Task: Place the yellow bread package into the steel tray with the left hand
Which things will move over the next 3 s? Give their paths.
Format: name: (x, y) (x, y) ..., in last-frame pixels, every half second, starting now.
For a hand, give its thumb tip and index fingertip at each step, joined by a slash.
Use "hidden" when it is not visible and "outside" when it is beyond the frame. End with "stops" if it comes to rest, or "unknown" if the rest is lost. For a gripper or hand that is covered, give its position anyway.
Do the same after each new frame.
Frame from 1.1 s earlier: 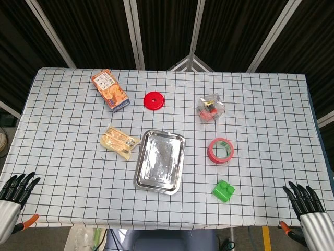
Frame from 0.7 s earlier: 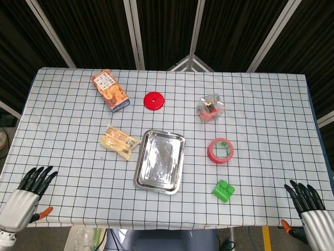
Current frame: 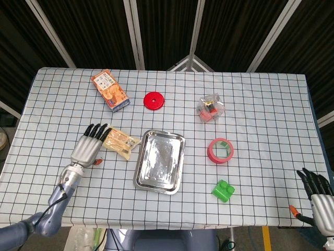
yellow bread package: (120, 142) (120, 142) (126, 145) (144, 150) (159, 156) stops
left robot hand: (101, 161)/(111, 129) (115, 157)/(127, 127) (123, 153)/(131, 129) (142, 160)/(154, 133) (162, 173)/(179, 142) (125, 187)/(139, 154) (66, 210)/(69, 173)
right robot hand: (290, 206)/(297, 170) (295, 201)/(304, 166) (295, 200)/(303, 166) (296, 199)/(305, 165) (301, 198)/(312, 163) (294, 200)/(301, 165) (287, 209)/(291, 173)

